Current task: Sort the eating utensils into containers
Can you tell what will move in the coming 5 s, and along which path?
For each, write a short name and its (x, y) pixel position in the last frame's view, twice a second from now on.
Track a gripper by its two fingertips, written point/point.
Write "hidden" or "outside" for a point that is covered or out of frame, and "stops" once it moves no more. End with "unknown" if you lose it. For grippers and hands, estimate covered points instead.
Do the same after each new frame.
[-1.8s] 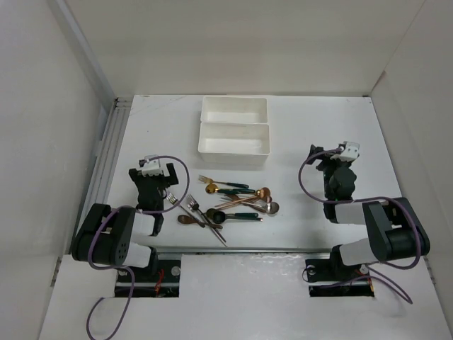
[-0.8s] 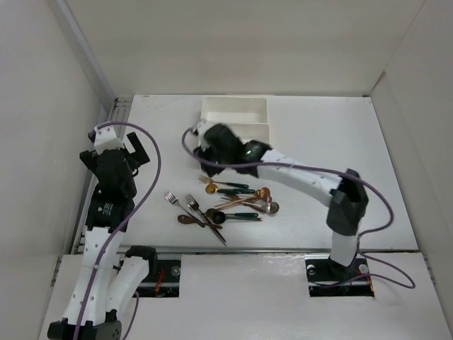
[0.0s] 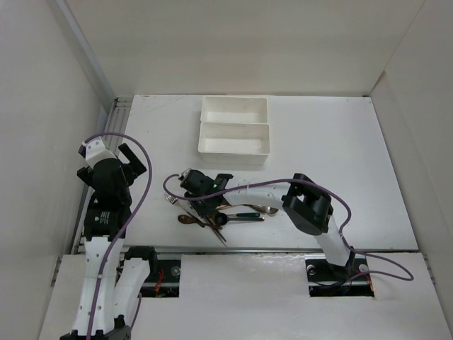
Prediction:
black fork: (205, 217) (206, 216) (206, 213) (207, 212) (207, 212) (207, 212) (205, 210) (215, 156) hidden hidden hidden
left gripper: (79, 171)/(122, 145) (80, 172)/(123, 146) (81, 172)/(123, 146) (81, 172)/(124, 146) (83, 172)/(125, 146) (83, 171)/(125, 147) (83, 171)/(125, 147) (88, 169)/(129, 145) (102, 165)/(137, 141) (103, 167)/(137, 143) (105, 176)/(137, 152)
right gripper: (200, 215)/(211, 207) (201, 214)/(207, 209) (200, 210)/(205, 206) (195, 205)/(205, 198) (196, 207)/(208, 198) (200, 211)/(208, 205) (200, 208)/(203, 205) (209, 152)/(212, 149) (220, 145)/(223, 142) (206, 142)/(227, 125) (199, 169)/(219, 153)

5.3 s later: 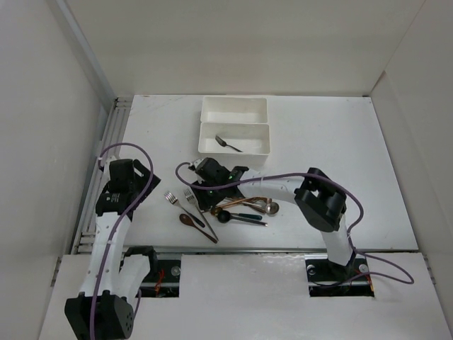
slim silver fork: (200, 213) (200, 213) (199, 204) (190, 172) hidden hidden hidden (234, 147) stops
left gripper: (108, 184)/(137, 161) (107, 186)/(135, 161) (107, 186)/(135, 161) (107, 185)/(134, 161) (106, 181)/(133, 157) (104, 179)/(132, 153) (100, 181)/(126, 153) (92, 186)/(119, 154) (90, 187)/(117, 154) stops
right gripper: (198, 202)/(209, 193) (195, 212)/(204, 207) (195, 201)/(199, 198) (192, 164)/(196, 160) (216, 139)/(219, 135) (212, 146)/(219, 136) (193, 155)/(218, 123) (182, 202)/(196, 195) (179, 211)/(188, 204) (183, 210)/(187, 206) (185, 192)/(189, 188)

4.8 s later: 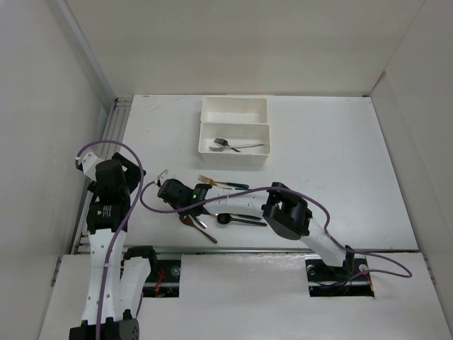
wide-handled silver fork: (186, 210) hidden hidden hidden (222, 145) (222, 145) (222, 145) hidden (222, 145) hidden (222, 145)
brown wooden spoon: (196, 227) (196, 227) (196, 227) (196, 227) (196, 227) (196, 227) hidden hidden (230, 127) (229, 131) (228, 116)
left gripper: (90, 187)/(117, 154) (84, 184)/(112, 150) (93, 177)/(120, 144) (96, 176)/(123, 143) (92, 178)/(117, 145) (89, 182)/(113, 150) (105, 160)/(132, 150) (117, 150)/(145, 149) (138, 142)/(165, 152) (147, 136)/(171, 148) (148, 134)/(170, 148)
right gripper: (183, 211)/(188, 207) (187, 160)/(191, 156) (209, 148)/(212, 144) (208, 140)/(225, 119) (186, 182)/(213, 152) (195, 227)/(209, 208) (199, 236)/(205, 228) (208, 175)/(212, 171) (225, 134)/(229, 130) (229, 134)/(232, 130) (227, 119)/(232, 113)

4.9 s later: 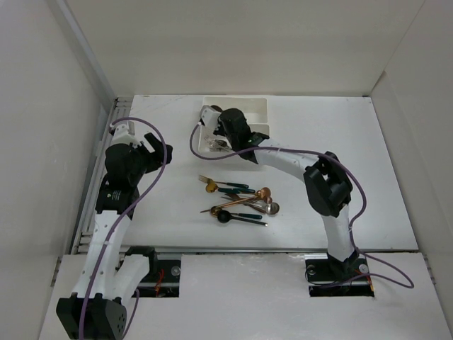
black spoon: (237, 220) (237, 220) (237, 220) (237, 220) (237, 220) (230, 199) (220, 161) (210, 118) (203, 115) (200, 113) (199, 85)
left gripper: (148, 135)/(171, 148) (149, 131)/(170, 146) (149, 128)/(169, 144) (147, 132)/(170, 146) (142, 136)/(168, 148) (149, 138)/(174, 150) (171, 137)/(191, 153) (199, 135)/(213, 156) (204, 132)/(215, 148) (204, 134)/(209, 143) (197, 107)/(201, 112)
right gripper: (228, 120)/(231, 115) (220, 116)/(232, 99) (213, 117)/(233, 86) (235, 221)/(243, 202) (240, 224)/(242, 217) (230, 201)/(234, 197) (220, 163)/(223, 159) (209, 121)/(212, 116) (202, 119)/(205, 114) (198, 120)/(203, 114) (215, 113)/(233, 126)

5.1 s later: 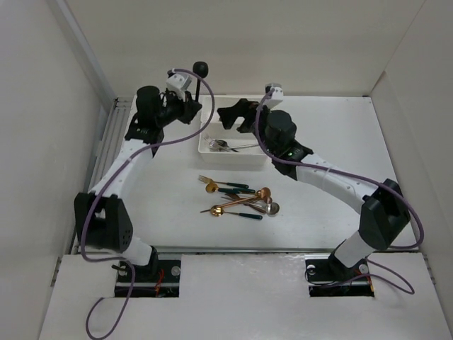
black spoon: (199, 80) (221, 85) (236, 117) stops
gold spoon with green handle: (235, 214) (235, 214) (235, 214) (235, 214) (235, 214) (235, 214) (235, 214) (239, 216) (235, 208) (231, 116) hidden
left gripper: (196, 101)/(200, 107) (212, 101)/(215, 106) (222, 100)/(234, 107) (208, 77)/(216, 92) (187, 91)/(195, 113) (169, 101)/(178, 129) (172, 108)/(180, 134) (173, 110)/(181, 136) (172, 109)/(181, 135) (170, 109)/(179, 135) (164, 110)/(172, 137)
right gripper: (219, 112)/(239, 129) (267, 106)/(280, 126) (270, 113)/(287, 128) (242, 152)/(258, 142) (232, 181)/(244, 169) (228, 196)/(236, 185) (241, 221)/(245, 207) (244, 220)/(246, 213) (239, 212)/(241, 207) (231, 121)/(234, 117) (231, 111)/(233, 107)

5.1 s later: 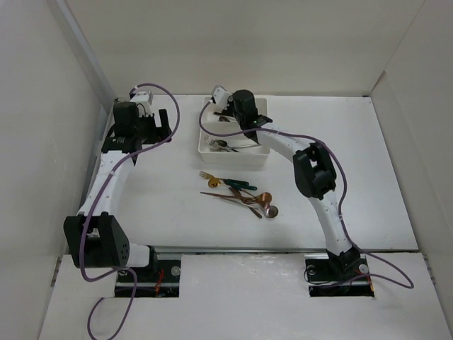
brown wooden spoon: (232, 123) (231, 120) (223, 116) (223, 116) (223, 116) (223, 116) (223, 116) (223, 116) (223, 116) hidden (223, 116)
large copper spoon: (245, 198) (245, 198) (245, 198) (245, 198) (245, 198) (245, 197) (248, 192) (252, 172) (243, 97) (239, 113) (234, 117)
left gripper: (163, 110)/(171, 137) (163, 112)/(171, 140) (207, 152)/(217, 160) (237, 185)/(239, 194) (241, 190)/(241, 200) (241, 192)/(242, 201) (243, 190)/(244, 194) (244, 171)/(245, 176) (236, 98)/(237, 103) (238, 109)/(240, 116) (230, 74)/(244, 108)
right gripper: (231, 113)/(234, 108) (219, 108)/(236, 84) (258, 87)/(296, 63) (264, 128)/(285, 132) (273, 129)/(294, 135) (277, 130)/(298, 136) (280, 131)/(302, 137) (281, 128)/(304, 133) (295, 99)/(322, 104) (296, 93)/(323, 98) (285, 101)/(310, 105)

